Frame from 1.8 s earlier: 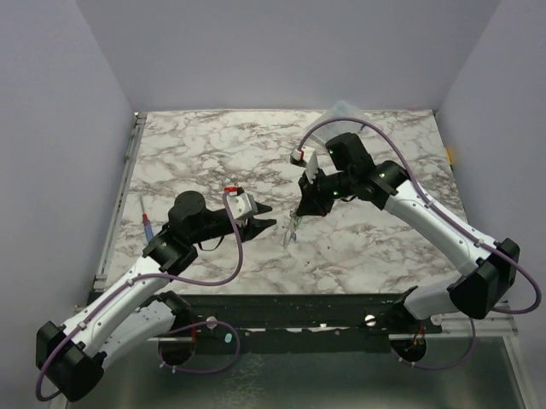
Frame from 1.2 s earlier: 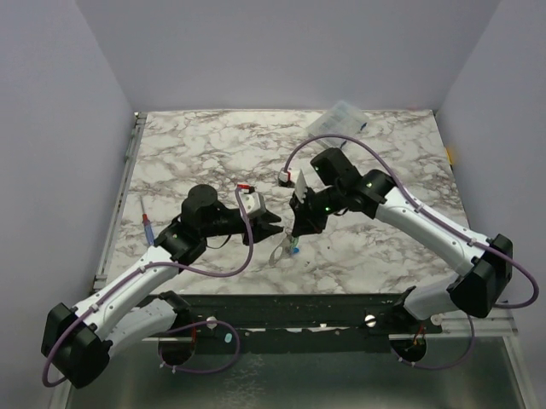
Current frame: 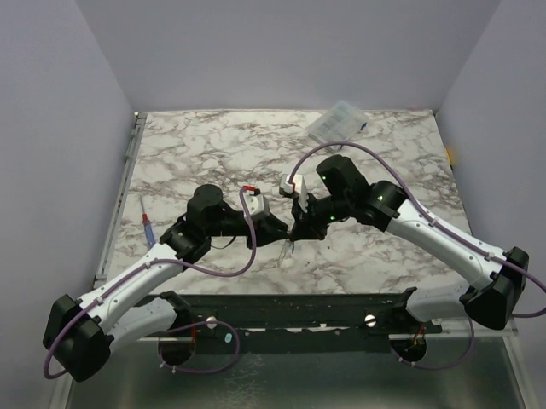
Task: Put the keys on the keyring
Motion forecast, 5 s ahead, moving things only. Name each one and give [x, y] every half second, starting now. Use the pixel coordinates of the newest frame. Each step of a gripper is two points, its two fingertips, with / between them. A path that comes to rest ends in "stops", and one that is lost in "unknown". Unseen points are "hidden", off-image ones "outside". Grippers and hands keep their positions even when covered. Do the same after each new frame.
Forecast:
robot's left gripper: [288, 227]/[289, 235] [289, 229]/[290, 235] [287, 223]/[288, 236] [289, 231]/[289, 235] [290, 236]/[290, 236] [287, 232]/[287, 232] [286, 230]/[286, 230] [285, 229]/[285, 229] [285, 228]/[285, 228] stops
robot's right gripper: [290, 237]/[290, 237] [292, 239]/[292, 239] [290, 240]/[290, 240] [290, 239]/[290, 239] [291, 239]/[291, 239] [288, 241]/[289, 229] [289, 240]/[290, 229] [288, 235]/[288, 229] [287, 233]/[287, 229] [287, 231]/[288, 226] [286, 231]/[287, 223]

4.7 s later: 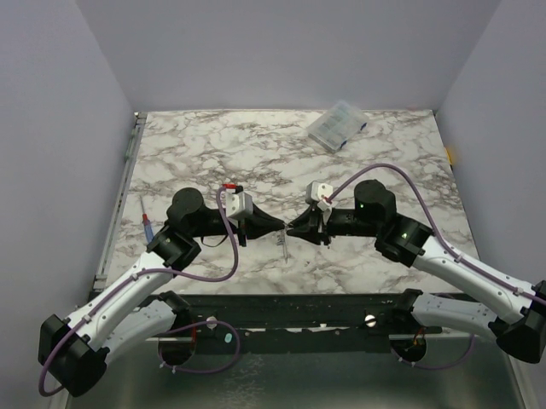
metal keyring with tagged keys: [283, 243] [282, 242] [282, 240] [282, 241] [281, 241] [281, 241] [282, 243] [283, 247] [289, 245] [293, 229] [292, 231]
robot's left gripper: [285, 225]/[285, 225] [284, 224]/[284, 224] [283, 224]/[283, 224] [283, 224]/[283, 224] [283, 224]/[283, 224] [283, 223]/[283, 223] [282, 223]/[282, 223] [281, 219]/[282, 229] [278, 210]/[282, 231] [281, 198]/[286, 212] [289, 204]/[293, 216]
robot's right gripper: [287, 232]/[288, 225] [285, 234]/[287, 220] [286, 239]/[289, 222] [285, 231]/[288, 217] [283, 229]/[285, 219] [283, 225]/[284, 220] [284, 222]/[284, 221] [285, 226]/[286, 225] [289, 223]/[290, 222] [296, 212]/[296, 212] [297, 213]/[297, 212]

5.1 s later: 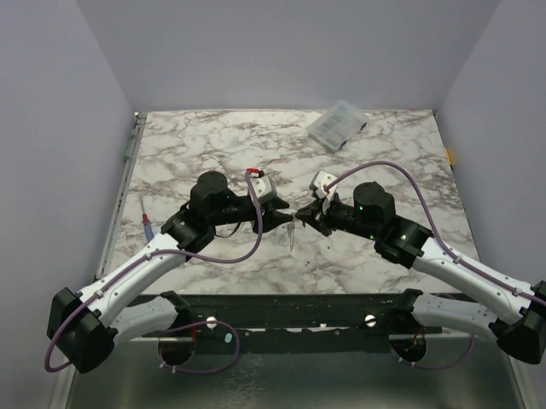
robot's left gripper: [290, 206]/[293, 217] [293, 212]/[295, 217] [295, 215]/[295, 215] [292, 214]/[292, 214] [289, 218]/[289, 218] [286, 214]/[286, 214] [285, 214]/[285, 214] [287, 216]/[287, 216] [282, 212]/[282, 212] [277, 202]/[278, 205] [275, 208]/[278, 228]
robot's right gripper: [297, 213]/[297, 212] [296, 214]/[296, 213] [296, 216]/[298, 212] [296, 221]/[304, 206] [291, 223]/[297, 209] [285, 219]/[290, 207] [286, 212]/[286, 212] [291, 213]/[291, 213] [291, 212]/[291, 212] [291, 217]/[291, 217] [291, 226]/[291, 226]

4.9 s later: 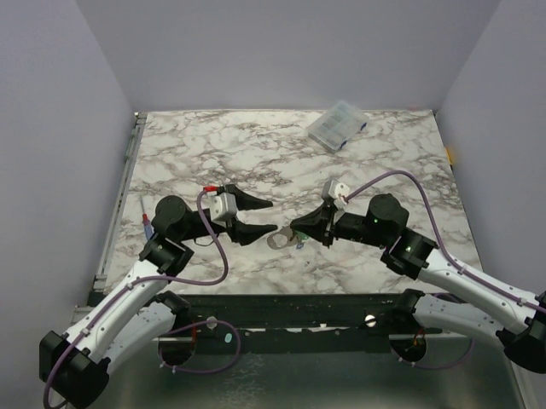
metal keyring with tagged keys: [285, 238] [289, 245] [290, 251] [291, 254] [293, 252] [293, 252] [291, 252] stops
robot's left gripper: [274, 205]/[278, 226] [283, 222]/[284, 234] [288, 227]/[288, 240] [291, 237]/[291, 237] [289, 235]/[289, 235] stops
robot's right gripper: [291, 223]/[291, 223] [290, 233]/[290, 233] [290, 235]/[290, 235] [290, 235]/[290, 235] [294, 239]/[298, 220] [290, 236]/[293, 225] [291, 232]/[291, 232] [293, 232]/[293, 232] [292, 237]/[296, 225] [291, 238]/[294, 223] [287, 235]/[288, 228]

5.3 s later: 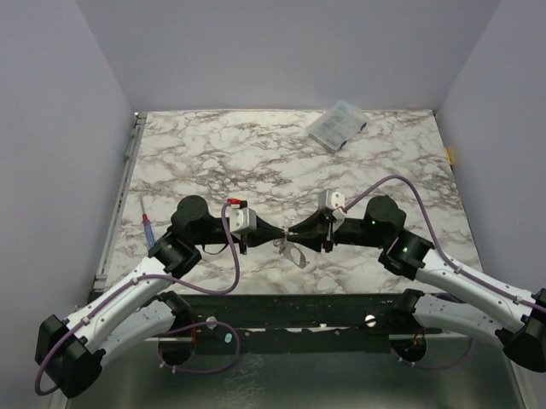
metal keyring with tagged keys: [290, 250] [289, 251] [288, 251] [282, 249] [285, 245] [292, 254] [293, 256] [293, 256] [293, 255] [291, 248] [285, 234]
robot's left gripper: [285, 234]/[285, 234] [285, 235]/[285, 235] [285, 234]/[285, 234] [283, 228]/[284, 238] [282, 224]/[284, 237] [287, 226]/[288, 236] [292, 231]/[292, 240] [294, 237]/[294, 242] [296, 239]/[296, 239] [291, 231]/[291, 231] [285, 224]/[285, 224]
robot's right gripper: [288, 234]/[289, 228] [286, 232]/[288, 225] [286, 230]/[286, 230] [286, 229]/[286, 229] [290, 225]/[290, 225] [296, 237]/[296, 237] [296, 240]/[296, 240] [295, 241]/[295, 241] [297, 240]/[297, 240] [298, 238]/[302, 222] [295, 231]/[300, 218]

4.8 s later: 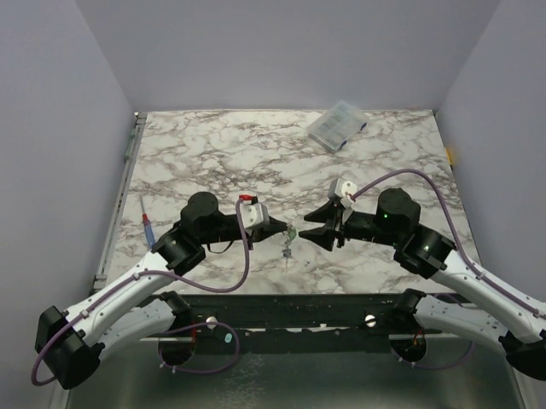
metal keyring with tagged keys: [288, 242] [281, 227] [279, 227] [279, 228] [281, 235] [282, 242] [280, 242] [279, 240] [270, 241] [279, 244] [284, 245]
robot's left gripper: [288, 227]/[288, 227] [280, 213]/[280, 213] [277, 209]/[277, 209] [277, 208]/[277, 208] [279, 216]/[279, 216] [280, 223]/[280, 223] [279, 222]/[279, 222] [279, 221]/[279, 221] [280, 224]/[280, 224] [281, 227]/[281, 227] [283, 232]/[283, 232]
robot's right gripper: [299, 233]/[303, 218] [286, 221]/[291, 212] [279, 209]/[283, 204] [281, 209]/[281, 208] [287, 218]/[287, 218] [286, 229]/[286, 229] [286, 229]/[286, 229] [286, 228]/[286, 228] [283, 231]/[283, 231] [285, 234]/[285, 234] [288, 241]/[288, 241]

